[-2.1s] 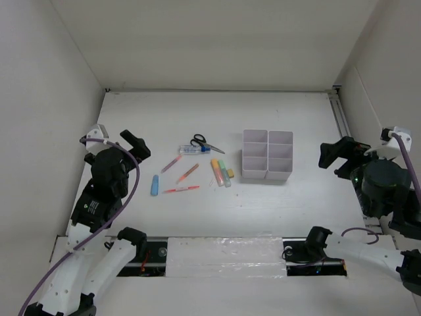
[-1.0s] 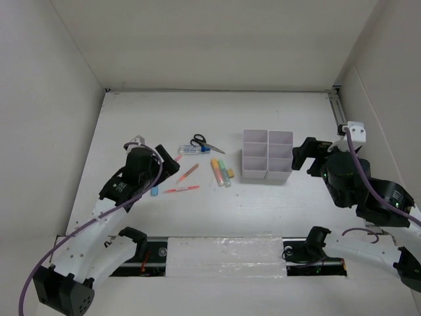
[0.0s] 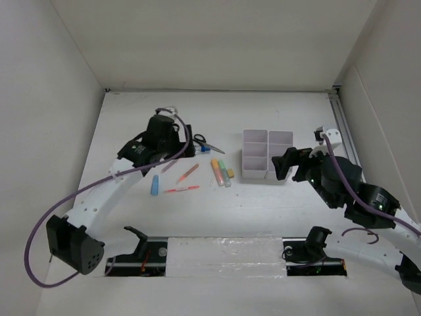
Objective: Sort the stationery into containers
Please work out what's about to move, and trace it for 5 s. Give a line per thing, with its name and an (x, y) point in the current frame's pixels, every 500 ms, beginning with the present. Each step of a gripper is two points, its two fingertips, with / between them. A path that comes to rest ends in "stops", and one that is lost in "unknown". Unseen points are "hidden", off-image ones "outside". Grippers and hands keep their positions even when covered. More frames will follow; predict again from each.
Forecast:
robot's left gripper: (171, 152)/(194, 150) (195, 172)/(214, 188) (178, 172)/(191, 191) (178, 180)/(190, 200) (179, 187)/(189, 207) (179, 177)/(191, 195) (177, 186)/(187, 201) (180, 185)/(189, 200) (185, 187)/(193, 201) (181, 182)/(191, 194) (181, 185)/(189, 194)
robot's right gripper: (273, 155)/(299, 151) (276, 162)/(300, 155) (276, 171)/(298, 160) (275, 175)/(295, 163) (279, 178)/(297, 165) (276, 184)/(293, 169) (276, 185)/(292, 169) (278, 185)/(294, 169) (281, 183)/(297, 166) stops

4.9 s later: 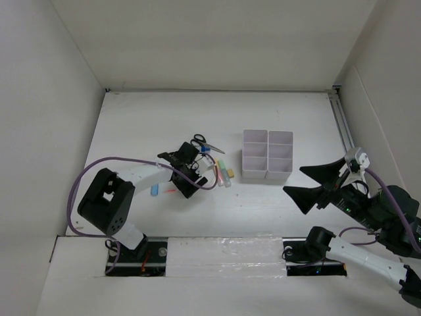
orange highlighter pen: (182, 189) (182, 189) (183, 191) (181, 187) (176, 168) (170, 161) (164, 161) (158, 161) (163, 162) (168, 163) (170, 164)
robot's left gripper: (181, 184)/(189, 194) (183, 187)/(187, 194) (184, 190)/(184, 191) (182, 194)/(182, 194) (181, 173)/(181, 173) (173, 153)/(173, 153) (156, 157)/(156, 157) (160, 158)/(160, 158) (165, 159)/(165, 159) (168, 160)/(168, 160) (170, 161)/(171, 161)
robot's right gripper: (283, 184)/(298, 166) (285, 184)/(300, 167) (290, 184)/(306, 166) (291, 182)/(307, 165) (281, 172)/(301, 160) (232, 172)/(252, 163) (200, 180)/(214, 178) (195, 174)/(209, 174) (205, 173)/(216, 175) (209, 177)/(219, 180) (208, 177)/(217, 179)

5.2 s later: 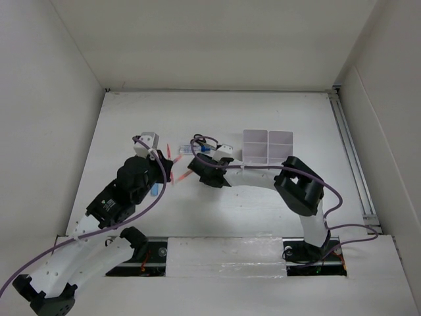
orange highlighter pen: (170, 164) (169, 164) (166, 164) (169, 165) (197, 178) (202, 180) (203, 178) (203, 176) stops
clear pen cap: hidden hidden hidden hidden hidden hidden (220, 122) (214, 129) (210, 136) (208, 139) (203, 142)
robot's left gripper: (170, 161)/(170, 161) (169, 160)/(170, 160) (167, 160)/(167, 160) (170, 161)/(170, 161) (199, 175)/(199, 175) (206, 181)/(206, 181) (205, 175)/(205, 175) (204, 171)/(204, 171) stops
robot's right gripper: (207, 176)/(216, 179) (210, 178)/(216, 180) (213, 179)/(214, 180) (220, 178)/(220, 178) (230, 124)/(231, 124) (225, 115)/(226, 115) (220, 118)/(220, 118) (214, 128)/(214, 127) (209, 133)/(209, 133) (210, 135)/(210, 135) (202, 140)/(202, 140)

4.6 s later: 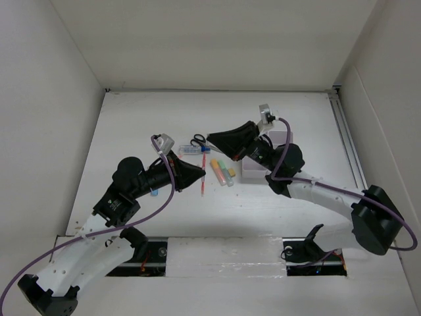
robot's right gripper: (209, 136)/(209, 135) (202, 140)/(202, 140) (207, 138)/(207, 138) (207, 141)/(207, 141) stops

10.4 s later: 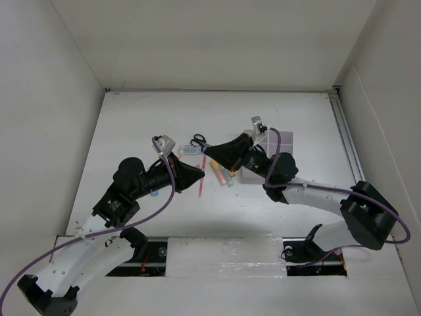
orange highlighter pen: (202, 176) (202, 174) (201, 173) (199, 173) (198, 174) (197, 175) (197, 177) (197, 178) (197, 176) (196, 172) (195, 169)
clear pen cap: (205, 152) (203, 151) (200, 151) (198, 154) (198, 154) (197, 155) (197, 157) (197, 158) (196, 157) (195, 153) (194, 149)
robot's left gripper: (203, 171)/(203, 171) (203, 170)/(203, 170) (202, 169)/(202, 169) (200, 170)/(200, 170) (198, 170)/(198, 170) (197, 171)/(197, 171) (197, 173)/(197, 173) (198, 174)/(198, 174) (198, 174)/(198, 174) (197, 169)/(197, 169) (195, 164)/(196, 164)
robot's right gripper: (205, 149)/(205, 149) (204, 149)/(204, 148) (200, 149)/(200, 149) (199, 152)/(199, 151) (198, 152)/(198, 152) (197, 154)/(197, 153) (198, 156)/(198, 156) (197, 158)/(198, 158) (197, 158)/(198, 158) (195, 166)/(198, 161) (202, 167)/(207, 158)

